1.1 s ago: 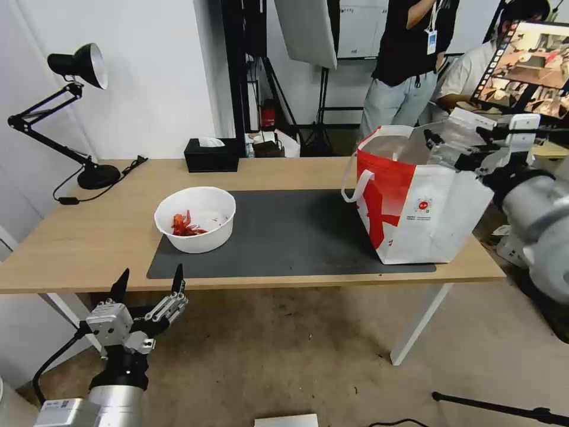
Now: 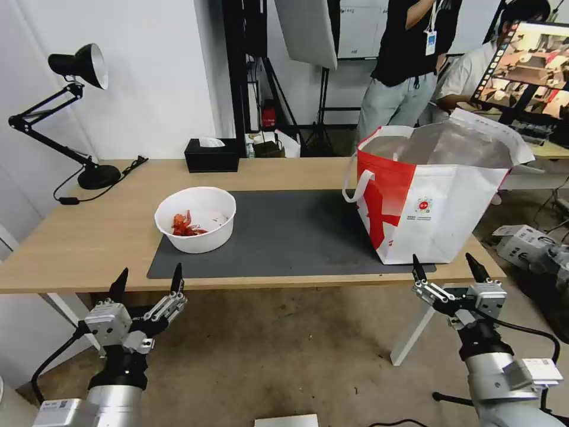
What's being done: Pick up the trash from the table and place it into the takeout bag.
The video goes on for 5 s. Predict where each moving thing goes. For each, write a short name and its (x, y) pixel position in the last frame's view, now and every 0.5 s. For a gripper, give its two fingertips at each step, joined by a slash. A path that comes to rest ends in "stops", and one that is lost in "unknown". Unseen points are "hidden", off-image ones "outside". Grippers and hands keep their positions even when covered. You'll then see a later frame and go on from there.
white bowl with crayfish shells: (196, 219) (196, 219) (196, 219) (196, 219) (196, 219) (196, 219) (195, 218) (195, 216) (210, 214) (269, 171) (359, 123)
robot's left gripper: (126, 272)/(180, 266) (127, 270)/(180, 264) (135, 244)/(182, 240) (137, 202)/(176, 200) (148, 205)/(183, 203) (145, 212)/(180, 211) (155, 215)/(175, 215) (167, 215)/(168, 215) (176, 202)/(177, 202) (228, 159)/(228, 159) (311, 107)/(311, 107)
robot's right gripper: (466, 257)/(414, 257) (465, 253)/(414, 253) (442, 256)/(394, 260) (436, 263)/(388, 266) (435, 264)/(388, 268) (433, 266)/(386, 270) (435, 267)/(389, 269) (434, 268)/(387, 270) (436, 271)/(390, 272) stops

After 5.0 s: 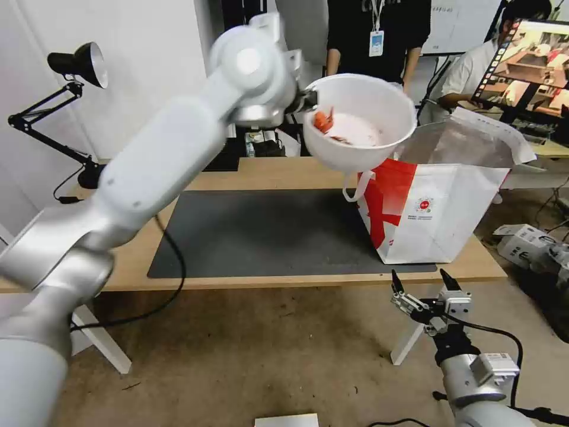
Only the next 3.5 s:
white bowl with crayfish shells: (359, 123) (415, 99) hidden hidden hidden hidden hidden hidden
robot's left gripper: (311, 107)/(311, 107) (364, 84)/(365, 84) (375, 103)/(375, 103) (389, 128)/(389, 128) (381, 134)/(400, 138) (341, 97)/(387, 92) (168, 162)/(213, 165) (127, 268)/(179, 263)
robot's right gripper: (441, 271)/(394, 272) (435, 272)/(388, 272) (431, 271)/(385, 272) (430, 272)/(384, 272) (425, 273)/(380, 274) (433, 267)/(386, 267) (447, 260)/(399, 259) (462, 249)/(410, 249)

